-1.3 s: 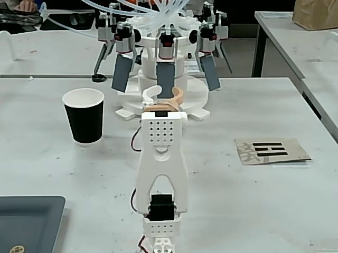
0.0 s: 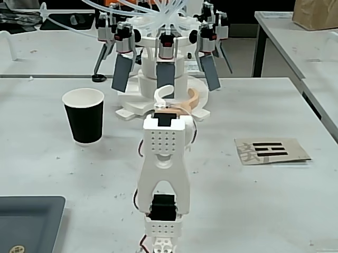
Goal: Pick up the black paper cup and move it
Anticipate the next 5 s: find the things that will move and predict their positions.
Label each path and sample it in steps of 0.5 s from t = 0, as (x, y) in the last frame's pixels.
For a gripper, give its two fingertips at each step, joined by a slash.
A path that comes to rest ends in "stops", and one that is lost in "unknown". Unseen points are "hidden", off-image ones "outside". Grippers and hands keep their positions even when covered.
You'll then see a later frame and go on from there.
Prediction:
white and tan robot gripper: (172, 88)/(191, 90) (168, 97)/(189, 100) (156, 104)/(182, 106) (112, 105)/(159, 106) (82, 117)/(144, 111) (60, 121)/(127, 109) (55, 117)/(119, 106) (47, 112)/(109, 101) (42, 112)/(103, 101) (48, 111)/(102, 104) (61, 107)/(102, 104)

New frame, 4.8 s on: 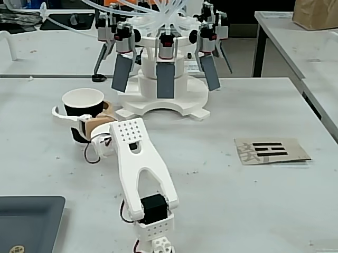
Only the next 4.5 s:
black paper cup: (84, 116) (86, 115) (91, 113) (96, 111) (103, 108) (119, 108) (139, 109) (158, 109) (164, 106) (166, 102)
white and tan robot gripper: (55, 109)/(102, 104) (68, 105)/(102, 104) (73, 104)/(108, 102) (78, 102)/(113, 100) (85, 100)/(120, 99) (101, 100)/(136, 99) (122, 102)/(155, 101) (142, 101)/(175, 102) (149, 98)/(182, 99) (151, 94)/(184, 94)

